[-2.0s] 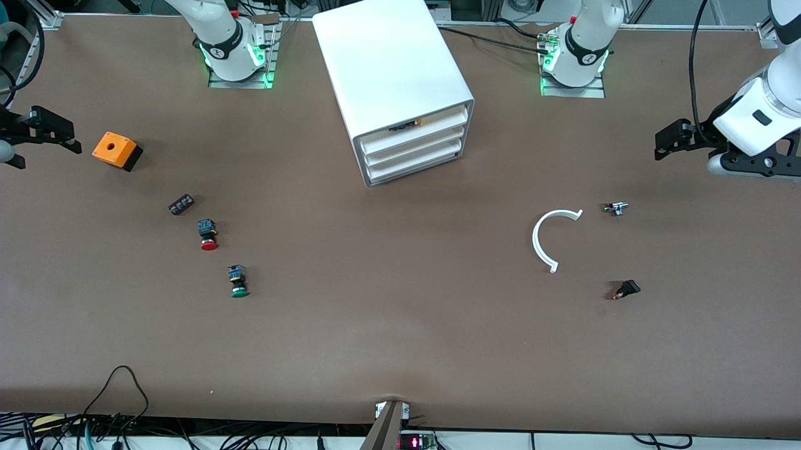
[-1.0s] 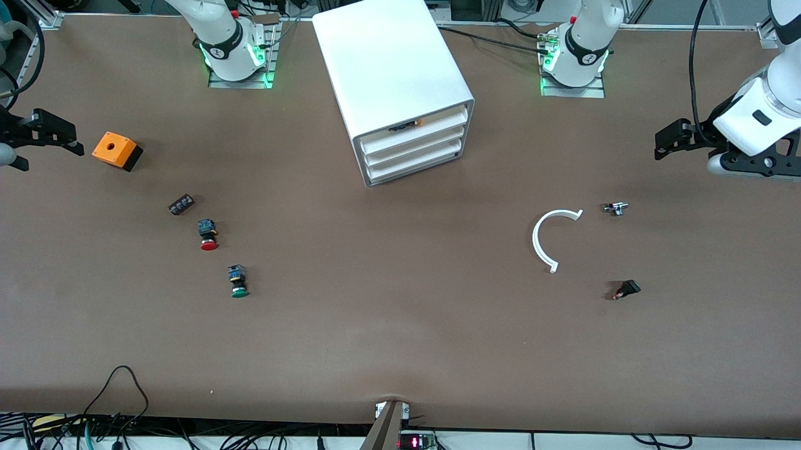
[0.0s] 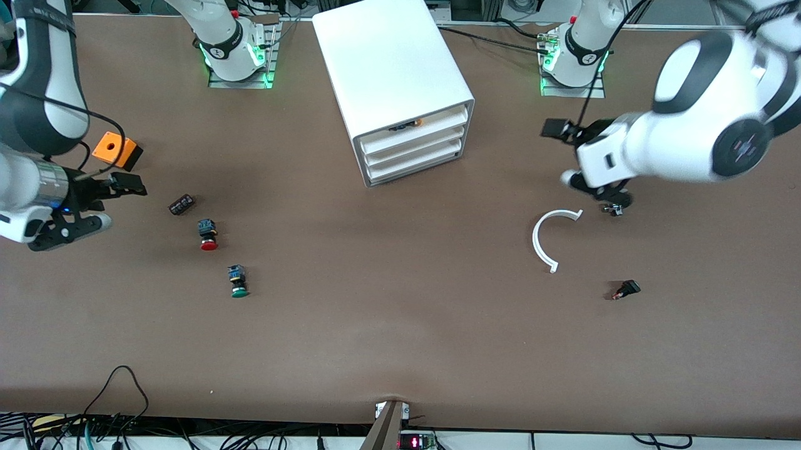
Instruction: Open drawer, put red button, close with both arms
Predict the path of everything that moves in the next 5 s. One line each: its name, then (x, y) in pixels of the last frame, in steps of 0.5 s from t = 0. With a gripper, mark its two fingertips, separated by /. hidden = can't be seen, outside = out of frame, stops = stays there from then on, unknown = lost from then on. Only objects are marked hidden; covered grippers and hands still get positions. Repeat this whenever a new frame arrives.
white drawer: (403, 109) (403, 109) (403, 109) (403, 109) (403, 109) (403, 109) (403, 109) (403, 109) (403, 109) (405, 118) (409, 132)
robot's left gripper: (545, 132)/(581, 147) (478, 153)/(506, 167) (467, 161)/(486, 183) (449, 161)/(458, 180) (440, 153)/(443, 170) (430, 143)/(432, 159) (430, 139)/(430, 151) (429, 141)/(429, 144) (429, 142)/(429, 145) (431, 150)/(431, 153) (434, 162)/(434, 164)
robot's right gripper: (102, 205)/(142, 191) (131, 231)/(166, 217) (151, 243)/(183, 229) (163, 251)/(195, 238) (182, 250)/(212, 238) (186, 242)/(216, 231) (188, 233)/(217, 222) (190, 231)/(219, 220) (191, 231)/(217, 220) (194, 231)/(216, 221) (197, 231)/(211, 224)

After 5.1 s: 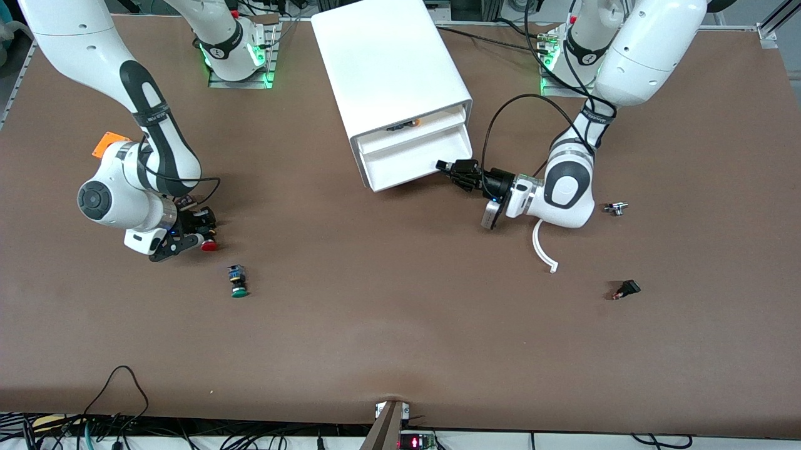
red push button: (208, 234) (207, 236) (192, 249) (190, 261) (228, 255) (289, 237) (358, 209) (389, 188) (413, 169) (418, 171) (422, 173)
white drawer: (411, 135) (417, 152) (421, 160) stops
robot's left gripper: (436, 165)/(436, 167) (443, 182)/(443, 185) (447, 188)/(447, 191) (459, 193)/(459, 207) (486, 200)/(494, 214) (518, 203)/(539, 221) (576, 215)/(607, 237) (617, 217)/(659, 237) (669, 216)/(722, 234) (672, 219)/(726, 228) (667, 194)/(719, 200)
robot's right gripper: (197, 231)/(211, 224) (197, 231)/(210, 226) (185, 246)/(199, 239) (168, 262)/(183, 253) (219, 262)/(232, 248) (274, 245)/(284, 229) (345, 219)/(349, 203) (364, 213)/(365, 197) (398, 184)/(395, 169) (400, 185)/(396, 170) (404, 192)/(401, 177)

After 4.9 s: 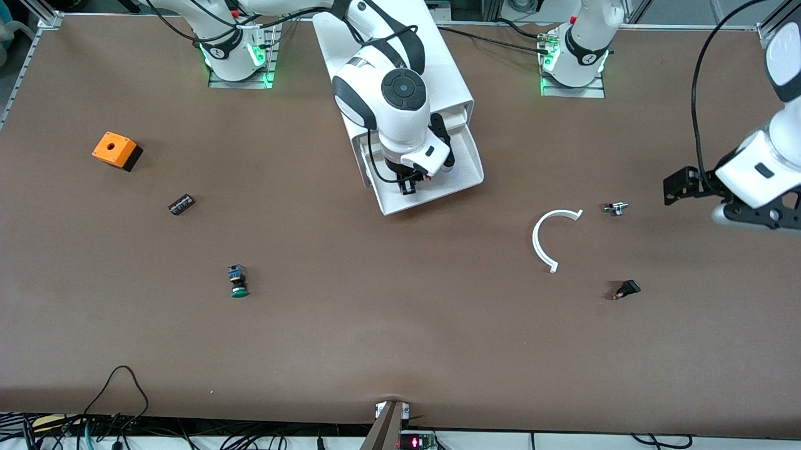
robot's left gripper: (668, 202)/(720, 208) (665, 185)/(717, 189) (664, 186)/(716, 189) (663, 186)/(714, 189) (663, 186)/(714, 189) (636, 189)/(685, 189) (562, 205)/(604, 199) (497, 221)/(537, 218) (461, 231)/(499, 227) (445, 228)/(480, 222) (430, 216)/(464, 209)
robot's right gripper: (403, 190)/(399, 175) (411, 188)/(407, 174) (413, 189)/(408, 169) (404, 200)/(397, 168) (389, 200)/(384, 163) (356, 207)/(360, 165) (328, 215)/(348, 173) (248, 246)/(286, 217) (136, 246)/(182, 228) (78, 217)/(127, 204) (59, 207)/(108, 197)

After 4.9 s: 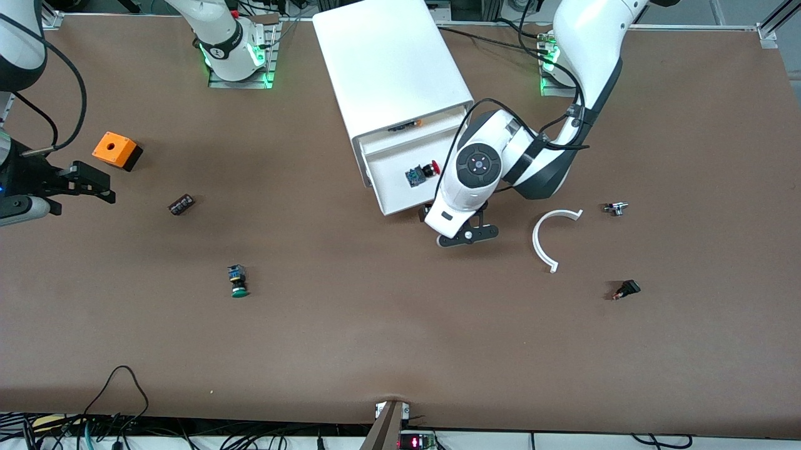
red push button: (423, 174) (418, 166) (413, 154) (411, 146) hidden hidden hidden hidden hidden hidden hidden
white drawer: (421, 160) (417, 151) (412, 137) (407, 121) (403, 109) stops
robot's left gripper: (431, 218)/(466, 211) (421, 200)/(455, 195) (417, 185)/(452, 179) (410, 173)/(443, 167) (408, 161)/(441, 157) (416, 174)/(450, 168) (465, 212)/(503, 213) (553, 227)/(597, 236) (614, 199)/(665, 208) (654, 189)/(706, 192) (659, 161)/(712, 163)
robot's right gripper: (62, 210)/(111, 199) (46, 185)/(95, 176) (33, 174)/(84, 163) (32, 170)/(83, 159) (30, 177)/(83, 166) (29, 163)/(81, 152) stops

